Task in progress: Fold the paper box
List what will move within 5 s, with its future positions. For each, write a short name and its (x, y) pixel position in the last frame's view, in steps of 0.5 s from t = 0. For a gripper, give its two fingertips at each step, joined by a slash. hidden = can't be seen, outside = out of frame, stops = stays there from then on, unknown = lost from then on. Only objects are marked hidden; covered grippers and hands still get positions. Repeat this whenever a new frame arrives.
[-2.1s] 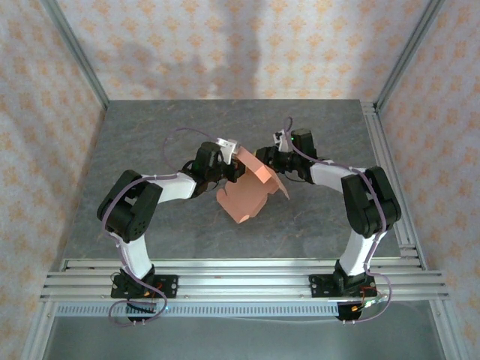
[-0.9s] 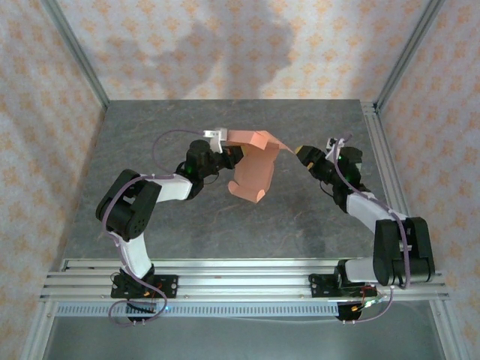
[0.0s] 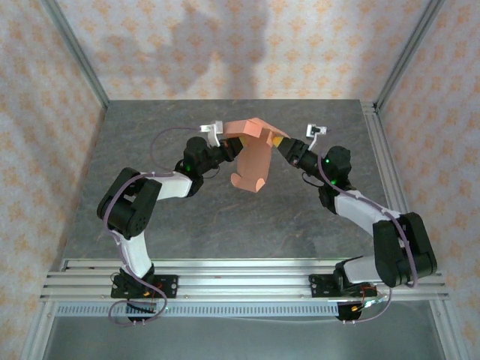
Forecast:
pink paper box: (253, 151) (253, 154) (253, 155) (253, 155) (252, 152) (245, 146) (242, 146) (242, 147) (242, 147) (242, 150) (243, 155)
robot's left gripper: (243, 139)/(244, 139) (243, 141)/(243, 141) (242, 143)/(243, 143) (242, 143)/(242, 143) (240, 142)/(240, 142) (227, 141)/(228, 141) (223, 143)/(224, 143) (223, 144)/(223, 144) (222, 145)/(223, 145) (220, 144)/(221, 144) (224, 148)/(224, 148)
robot's right gripper: (274, 140)/(276, 142) (275, 144)/(275, 144) (272, 145)/(275, 147) (272, 145)/(274, 147) (271, 143)/(277, 147) (271, 135)/(283, 139) (245, 123)/(259, 125) (237, 123)/(249, 124) (239, 126)/(240, 126) (234, 131)/(251, 131) (285, 112)/(299, 114)

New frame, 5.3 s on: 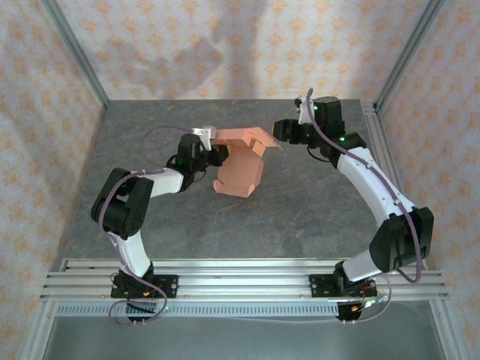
pink paper box: (243, 158) (240, 159) (238, 159) (240, 151) (245, 147) (248, 146) (247, 146) (244, 147) stops
robot's right gripper: (273, 128)/(284, 129) (253, 149)/(262, 146) (252, 148)/(261, 144) (257, 160)/(275, 152) (263, 161)/(281, 153) (276, 154)/(296, 149) (270, 156)/(287, 146) (267, 123)/(279, 119) (249, 136)/(257, 132) stops

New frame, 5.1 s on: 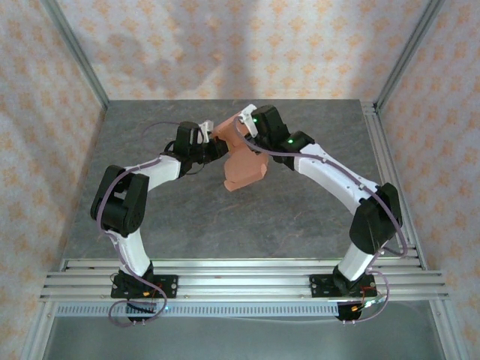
robot's right gripper: (252, 135)/(258, 130) (255, 130)/(261, 126) (251, 136)/(262, 127) (248, 132)/(265, 120) (248, 132)/(258, 125) (247, 128)/(254, 123) (249, 125)/(251, 124) (248, 123)/(250, 121) (247, 120)/(250, 117) stops

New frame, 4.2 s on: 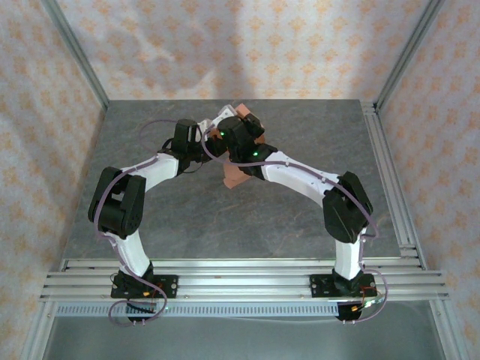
pink paper box: (241, 145) (241, 144) (241, 143) (236, 150) (227, 163) (218, 176) (206, 195) stops
robot's left gripper: (228, 147)/(228, 146) (227, 147)/(228, 147) (228, 147)/(228, 147) (229, 143)/(230, 143) (229, 143)/(230, 143) (212, 153)/(213, 153) (192, 181)/(192, 181) (191, 188)/(192, 189) (189, 179)/(201, 189) (174, 147)/(196, 154) (138, 154)/(167, 148)
robot's right gripper: (248, 120)/(251, 117) (248, 118)/(248, 118) (248, 117)/(248, 117) (237, 130)/(255, 112) (247, 123)/(276, 110) (267, 128)/(294, 124) (265, 137)/(292, 132) (268, 144)/(294, 139) (266, 145)/(293, 140) (257, 146)/(282, 141) (218, 174)/(239, 162)

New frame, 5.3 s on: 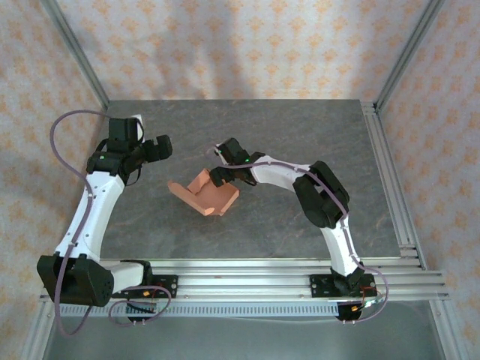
pink paper box: (205, 194) (230, 176) (254, 158) stops
robot's left gripper: (136, 151)/(165, 144) (150, 149)/(175, 142) (159, 152)/(183, 145) (173, 162)/(196, 158) (181, 162)/(204, 159) (212, 153)/(228, 151) (221, 148)/(234, 145) (214, 160)/(226, 156) (218, 159)/(232, 156) stops
robot's right gripper: (217, 176)/(237, 164) (257, 165)/(279, 163) (263, 162)/(285, 160) (270, 156)/(277, 151) (272, 162)/(276, 158) (272, 162)/(277, 159) (274, 163)/(278, 159) (274, 163)/(279, 159) (272, 164)/(278, 160) (276, 156)/(283, 152) (276, 163)/(281, 160)

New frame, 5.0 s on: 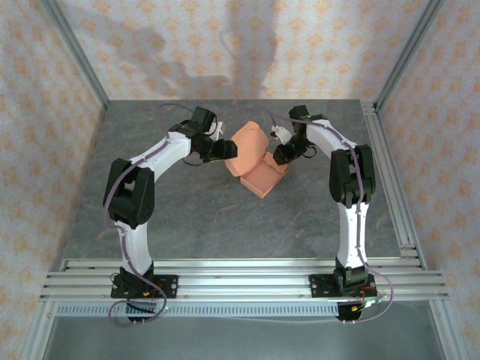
pink paper box: (255, 159) (255, 155) (256, 152) (256, 143) (256, 139) (257, 138) (257, 136) (259, 138) (262, 154) (267, 164) (270, 164)
robot's left gripper: (220, 157)/(235, 155) (221, 157)/(236, 155) (208, 156)/(226, 153) (187, 166)/(200, 156) (235, 150)/(242, 148) (244, 146)/(250, 146) (244, 147)/(250, 145) (224, 156)/(233, 152) (201, 155)/(214, 152) (199, 161)/(213, 158) (196, 158)/(216, 154)
robot's right gripper: (277, 163)/(281, 160) (278, 165)/(280, 164) (282, 165)/(282, 164) (274, 153)/(274, 153) (259, 146)/(260, 146) (257, 147)/(258, 146) (256, 146)/(257, 146) (264, 146)/(265, 145) (281, 165)/(281, 165) (288, 185)/(290, 185) (283, 173)/(298, 172)

